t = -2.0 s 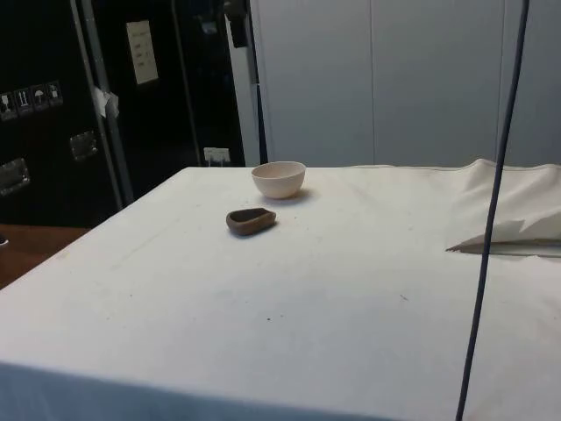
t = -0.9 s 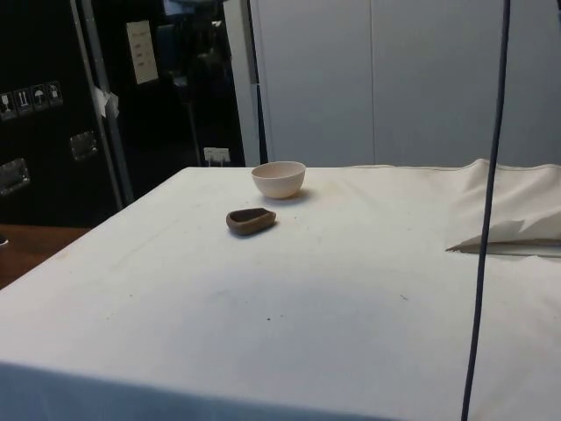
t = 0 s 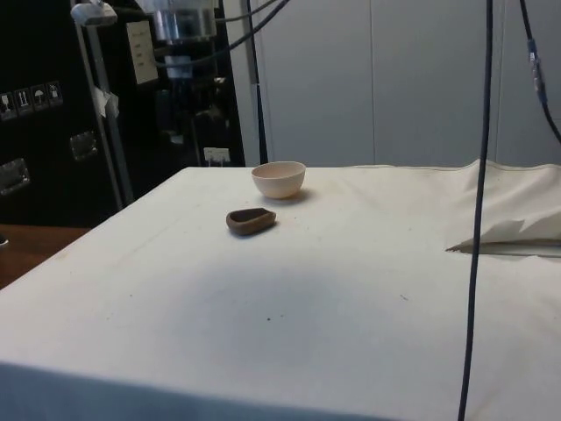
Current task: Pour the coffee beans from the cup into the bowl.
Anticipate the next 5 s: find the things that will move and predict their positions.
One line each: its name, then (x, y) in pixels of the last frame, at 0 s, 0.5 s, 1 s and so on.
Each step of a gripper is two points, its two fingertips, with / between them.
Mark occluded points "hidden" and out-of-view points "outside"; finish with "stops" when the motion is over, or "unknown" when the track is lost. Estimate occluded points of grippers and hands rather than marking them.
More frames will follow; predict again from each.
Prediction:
black two-finger gripper: (184, 156)/(222, 143) (195, 175)/(232, 160) (198, 196)/(237, 180) (202, 210)/(241, 192) (204, 220)/(243, 202) (204, 229)/(246, 210) (205, 232)/(247, 215) (207, 235)/(248, 217) stops

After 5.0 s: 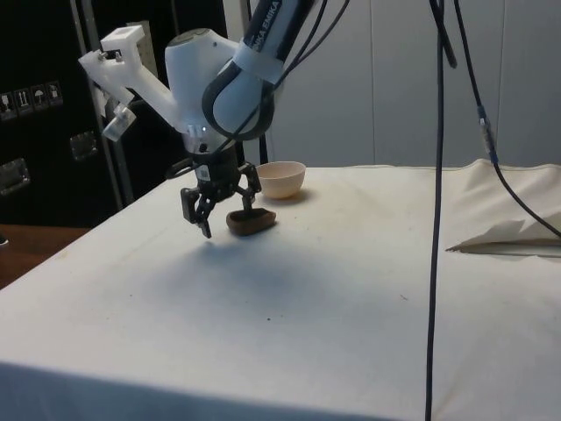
brown wooden cup: (251, 221) (249, 221) (248, 221) (245, 219) (241, 208) (237, 197) (236, 179) (239, 160) (244, 144) (249, 137) (253, 134)
black two-finger gripper: (208, 238)/(249, 218) (214, 236)/(242, 221) (220, 234)/(236, 225) (223, 230)/(230, 226) (219, 220)/(225, 215) (214, 208)/(221, 204) (214, 191)/(220, 186) (217, 170)/(223, 167) (221, 153)/(227, 150) (227, 144)/(233, 141) (231, 139)/(237, 137)

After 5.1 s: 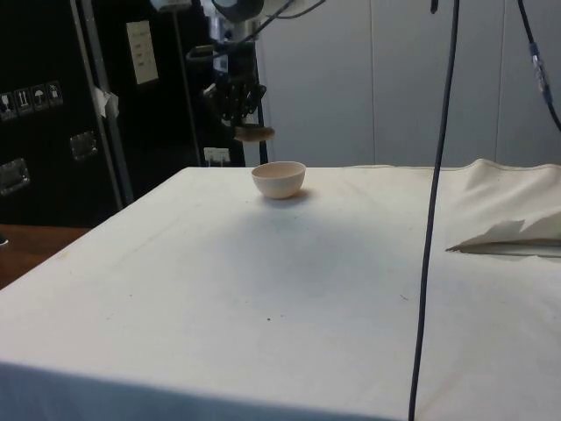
brown wooden cup: (254, 133) (255, 132) (258, 132) (259, 135) (260, 137) (262, 138) (263, 138) (263, 137) (264, 135) (265, 133) (266, 131)
black two-finger gripper: (231, 138)/(238, 136) (232, 134)/(238, 133) (234, 132)/(240, 132) (236, 133)/(243, 133) (239, 134)/(245, 134) (241, 134)/(248, 134) (243, 133)/(249, 133) (245, 130)/(250, 131) (247, 126)/(252, 129) (249, 121)/(254, 125) (252, 116)/(257, 119)

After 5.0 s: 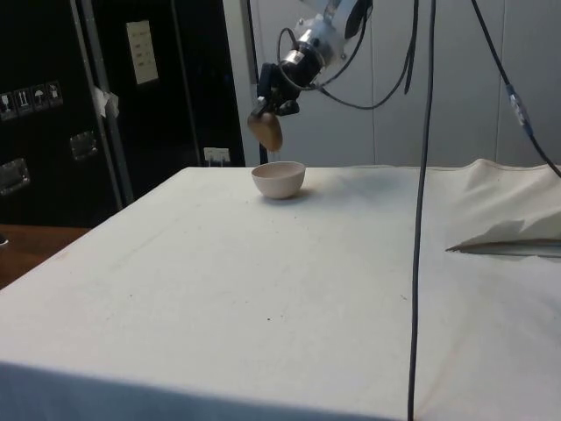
brown wooden cup: (266, 131) (266, 128) (265, 127) (264, 124) (267, 122) (269, 119) (273, 115) (275, 113) (275, 115) (273, 117) (270, 119)
black two-finger gripper: (252, 116)/(257, 119) (254, 111)/(258, 115) (253, 107)/(258, 111) (254, 103)/(258, 107) (257, 99)/(261, 104) (261, 96)/(265, 101) (266, 91)/(269, 97) (269, 89)/(271, 95) (268, 91)/(271, 97) (266, 93)/(269, 99) (262, 95)/(266, 100)

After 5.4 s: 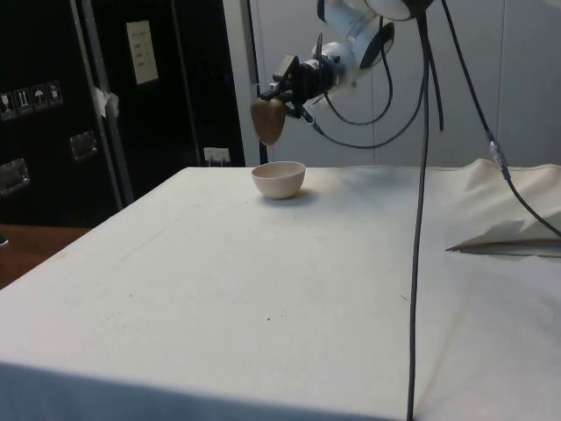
brown wooden cup: (268, 120) (268, 119) (267, 121) (265, 125) (259, 130) (257, 139) (255, 147) (252, 155) (249, 161) (245, 167) (240, 173)
black two-finger gripper: (259, 96)/(263, 102) (258, 96)/(262, 101) (257, 99)/(262, 104) (254, 105)/(259, 109) (249, 113)/(254, 116) (246, 123)/(251, 125) (243, 132)/(249, 133) (242, 142)/(247, 143) (239, 151)/(243, 151) (235, 159)/(239, 158) (231, 167)/(236, 165)

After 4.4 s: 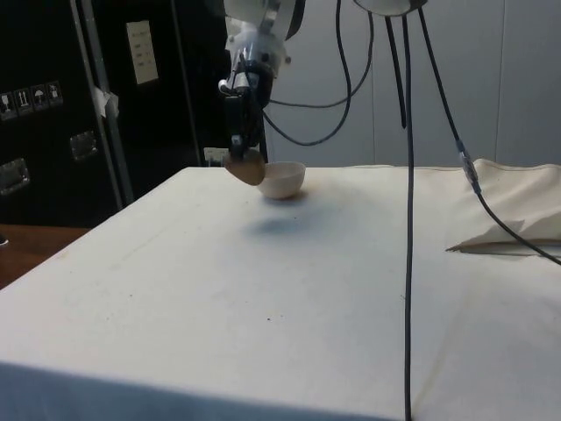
brown wooden cup: (245, 166) (241, 172) (239, 180) (237, 188) (231, 192) (225, 195) (221, 193) (220, 191) (222, 191) (227, 198) (233, 205)
black two-finger gripper: (236, 158)/(240, 157) (232, 165)/(236, 164) (232, 176)/(235, 173) (230, 185)/(234, 182) (224, 189)/(228, 186) (218, 193)/(221, 189) (214, 191)/(217, 188) (214, 190)/(217, 186) (217, 192)/(219, 188) (224, 200)/(226, 197) (231, 210)/(232, 205)

